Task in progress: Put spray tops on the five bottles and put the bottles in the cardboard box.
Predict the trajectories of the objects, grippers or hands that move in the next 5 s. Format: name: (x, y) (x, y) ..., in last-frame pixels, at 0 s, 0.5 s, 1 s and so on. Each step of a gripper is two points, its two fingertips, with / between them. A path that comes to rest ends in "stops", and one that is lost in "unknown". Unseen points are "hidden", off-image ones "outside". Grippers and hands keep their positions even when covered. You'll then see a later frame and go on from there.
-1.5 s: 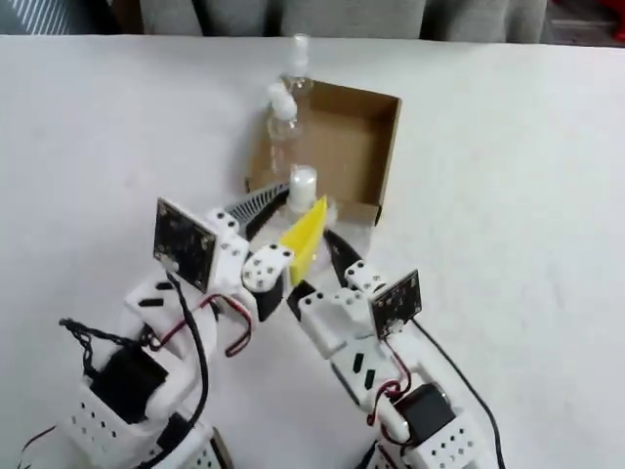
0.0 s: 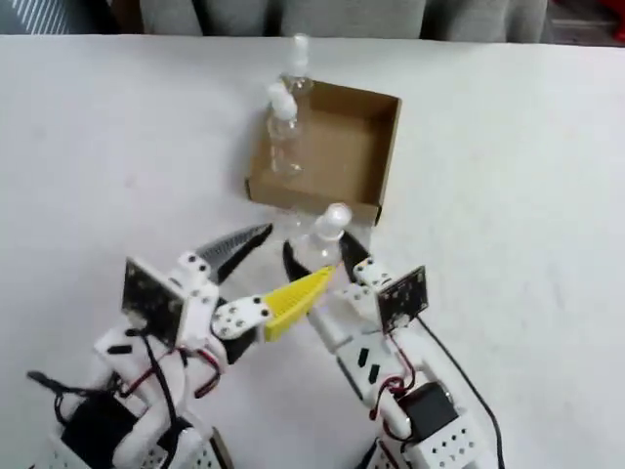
clear plastic bottle: (314, 256) (316, 246) (318, 236) (319, 227) (315, 225) (356, 202) (365, 155) (367, 120) (369, 108) stops
white spray top: (332, 224) (339, 217) (346, 211) (353, 204) (355, 211) (387, 177) (390, 119) (387, 78) (385, 64) (387, 66) (385, 70)
left gripper: (272, 226)/(335, 266) (287, 242)/(331, 272) (302, 258)/(328, 278) (317, 275)/(324, 283) (317, 275)/(324, 283) (305, 257)/(310, 260) (206, 244)/(212, 245) (147, 236)/(153, 235) stops
right gripper: (287, 240)/(338, 229) (291, 229)/(344, 219) (296, 218)/(351, 208) (300, 207)/(357, 198) (302, 210)/(340, 196) (340, 173)/(391, 171) (349, 125)/(395, 126) (351, 90)/(394, 94) (353, 77)/(395, 83) (357, 78)/(397, 83) (356, 81)/(395, 86)

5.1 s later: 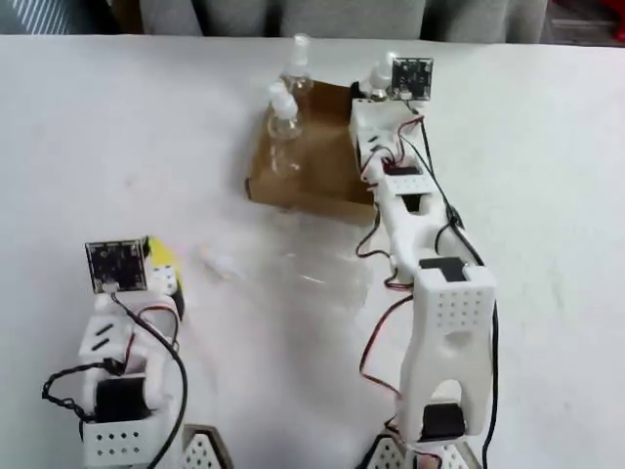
right gripper: (355, 82)/(394, 87) (354, 82)/(392, 88) (353, 82)/(390, 88) (355, 82)/(394, 88) (358, 88)/(394, 92) (360, 90)/(401, 94) (357, 90)/(425, 98) (360, 94)/(436, 108) (361, 79)/(447, 94) (375, 99)/(462, 111) (385, 142)/(468, 150)

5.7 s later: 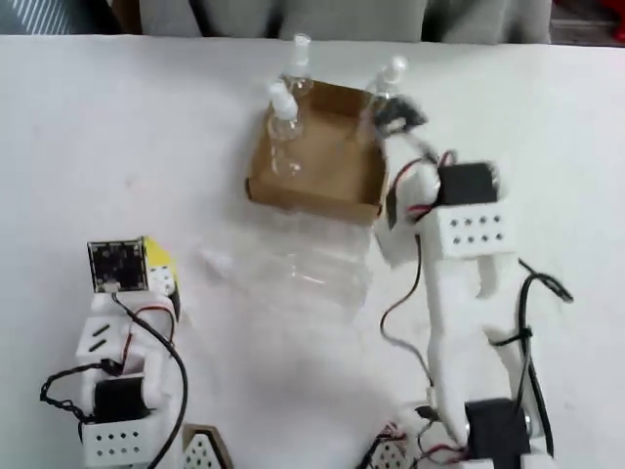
clear plastic bottle: (321, 276) (321, 276) (321, 276) (321, 276) (320, 275) (348, 281) (409, 296) (457, 309) (465, 314) stops
left gripper: (142, 237)/(147, 236) (141, 237)/(146, 236) (140, 237)/(146, 236) (140, 237)/(146, 236) (140, 237)/(146, 236) (141, 239)/(148, 239) (146, 244)/(152, 243) (148, 244)/(155, 243) (149, 240)/(159, 240) (154, 272)/(177, 272) (155, 286)/(207, 286)
right gripper: (393, 200)/(471, 203) (337, 283)/(379, 244) (310, 290)/(340, 240) (306, 295)/(326, 245) (305, 296)/(320, 252) (335, 301)/(348, 263) (400, 315)/(414, 277) (451, 326)/(465, 289) (459, 331)/(470, 294) stops

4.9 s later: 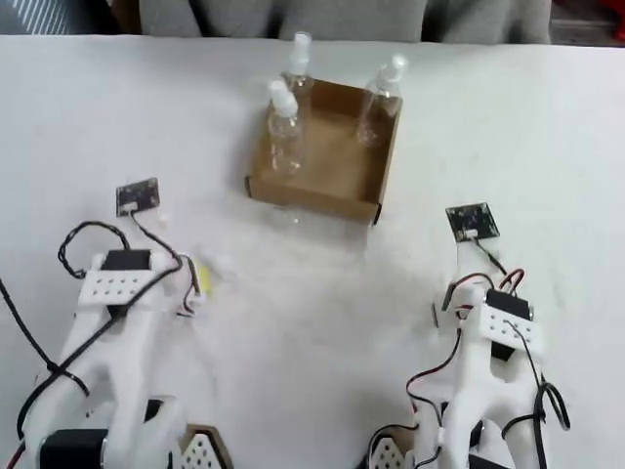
clear plastic bottle: (464, 316) (464, 316) (464, 316) (464, 316) (463, 306) (450, 269) (391, 271) (332, 272) (285, 274) stops
white spray top: (182, 303) (182, 303) (182, 303) (180, 302) (175, 294) (175, 253) (182, 181) (190, 109) (202, 55) (232, 80) (249, 126)
left gripper: (156, 284)/(208, 286) (151, 291)/(203, 287) (162, 306)/(205, 299) (166, 304)/(198, 298) (162, 290)/(190, 288) (164, 246)/(200, 246) (166, 171)/(211, 171) (168, 97)/(222, 96) (178, 40)/(238, 42) (212, 63)/(266, 75) (230, 113)/(279, 122)
right gripper: (458, 333)/(469, 296) (458, 333)/(469, 296) (458, 333)/(469, 296) (458, 333)/(469, 296) (454, 318)/(471, 287) (427, 258)/(468, 251) (362, 263)/(402, 246) (296, 268)/(335, 241) (244, 273)/(282, 239) (245, 277)/(281, 244) (246, 278)/(283, 246)

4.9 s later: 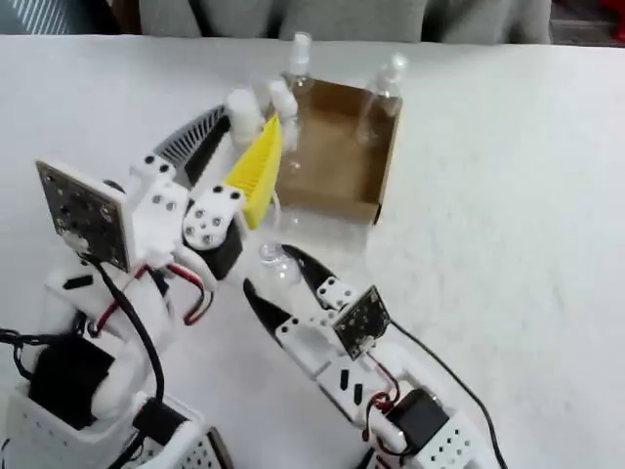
clear plastic bottle: (284, 278) (285, 279) (285, 279) (285, 280) (285, 281) (284, 282) (297, 270) (319, 248) (341, 227) (341, 224) (327, 230)
white spray top: (247, 119) (258, 154) (268, 189) (274, 218) (271, 238) (268, 243) (290, 233) (329, 212) (367, 192) (371, 189) (357, 192)
left gripper: (228, 106)/(277, 114) (241, 142)/(286, 150) (254, 178)/(295, 186) (261, 207)/(299, 216) (260, 224)/(296, 236) (256, 228)/(294, 238) (266, 243)/(297, 251) (285, 265)/(304, 271) (304, 287)/(311, 291) (331, 302)/(336, 308) (324, 288)/(331, 296)
right gripper: (246, 278)/(282, 245) (246, 278)/(284, 247) (247, 278)/(286, 248) (247, 279)/(289, 251) (248, 279)/(295, 254) (248, 279)/(297, 256) (264, 264)/(316, 245) (291, 238)/(346, 225) (318, 211)/(376, 204) (319, 208)/(378, 202) (304, 217)/(361, 208)

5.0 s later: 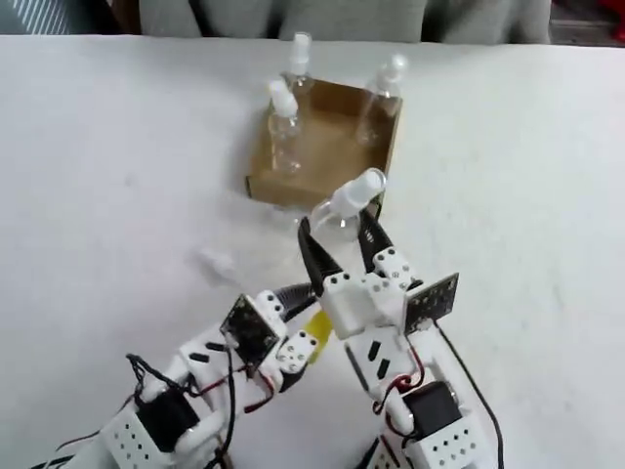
clear plastic bottle: (327, 230) (323, 223) (324, 222) (329, 226) (356, 213) (368, 192) (371, 158) (372, 139) (368, 137) (364, 139) (363, 141)
white spray top: (357, 192) (362, 206) (365, 208) (371, 222) (398, 211) (409, 181) (405, 130) (400, 101) (390, 96) (386, 97) (384, 99)
left gripper: (324, 288)/(331, 296) (321, 277)/(327, 283) (324, 277)/(330, 283) (317, 266)/(324, 271) (314, 269)/(321, 273) (248, 254)/(255, 257) (205, 258)/(212, 260) stops
right gripper: (304, 217)/(361, 208) (308, 214)/(365, 207) (310, 214)/(367, 206) (312, 215)/(353, 200) (346, 197)/(390, 186) (358, 172)/(405, 162) (359, 130)/(409, 132) (358, 110)/(401, 116) (351, 109)/(394, 115) (348, 114)/(390, 117) (347, 117)/(388, 120)

